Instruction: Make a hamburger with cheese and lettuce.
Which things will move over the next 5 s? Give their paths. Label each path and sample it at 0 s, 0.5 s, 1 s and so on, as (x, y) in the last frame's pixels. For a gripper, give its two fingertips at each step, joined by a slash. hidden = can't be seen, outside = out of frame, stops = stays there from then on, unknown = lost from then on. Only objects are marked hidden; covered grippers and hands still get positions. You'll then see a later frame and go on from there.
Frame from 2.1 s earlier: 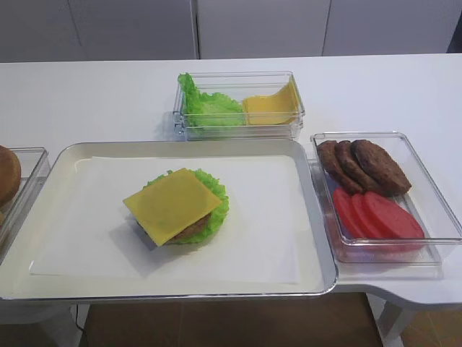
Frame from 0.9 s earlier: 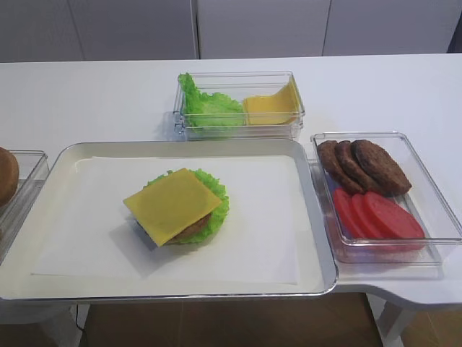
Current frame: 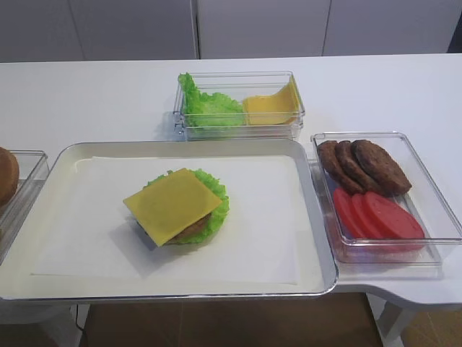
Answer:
sesame top bun: hidden hidden hidden hidden hidden hidden (16, 113) (53, 136) (63, 128) (88, 130) (136, 134)
robot's left gripper: outside outside outside outside outside outside outside (28, 121)/(36, 111) (39, 116)/(45, 106) (59, 125)/(65, 114) (113, 126)/(118, 115)

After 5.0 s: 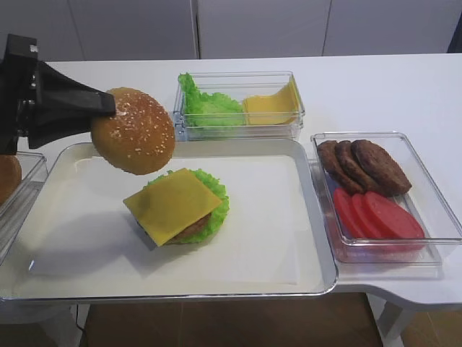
sesame top bun: (133, 131) (170, 166) (178, 171) (178, 183) (177, 180) (176, 182) (176, 184) (174, 185) (174, 187) stops
robot's left gripper: (109, 122)/(114, 112) (147, 154)/(153, 144) (156, 162)/(162, 151) (155, 173)/(161, 162) (154, 170)/(160, 160) (153, 171)/(158, 161) (152, 176)/(157, 166) (146, 178)/(155, 164) (145, 181)/(155, 165) (145, 185)/(155, 170) (144, 187)/(155, 171)

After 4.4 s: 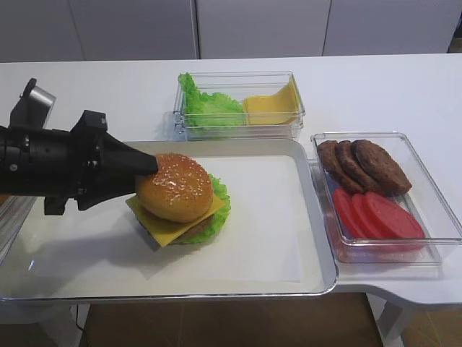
sesame top bun: (174, 187) (173, 189) (173, 190) (172, 191) (172, 192) (172, 193) (173, 195) stops
robot's left gripper: (145, 184)/(155, 169) (144, 186)/(155, 171) (143, 190)/(156, 171) (141, 194)/(157, 171) (140, 195)/(159, 169) (140, 196)/(159, 169) (142, 198)/(161, 171) (140, 203)/(160, 176) (139, 197)/(161, 167) (136, 199)/(161, 169) (134, 200)/(161, 169)

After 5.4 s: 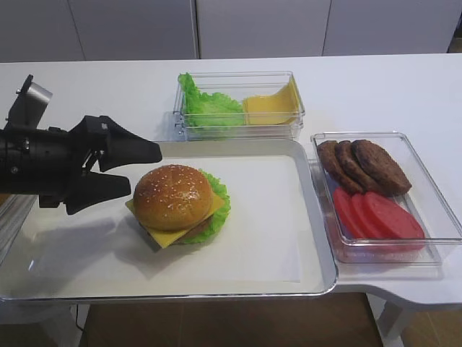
robot's left gripper: (132, 188)/(157, 157) (131, 165)/(158, 135) (111, 137)/(143, 112) (66, 143)/(101, 119) (6, 149)/(51, 131) outside outside outside outside stops

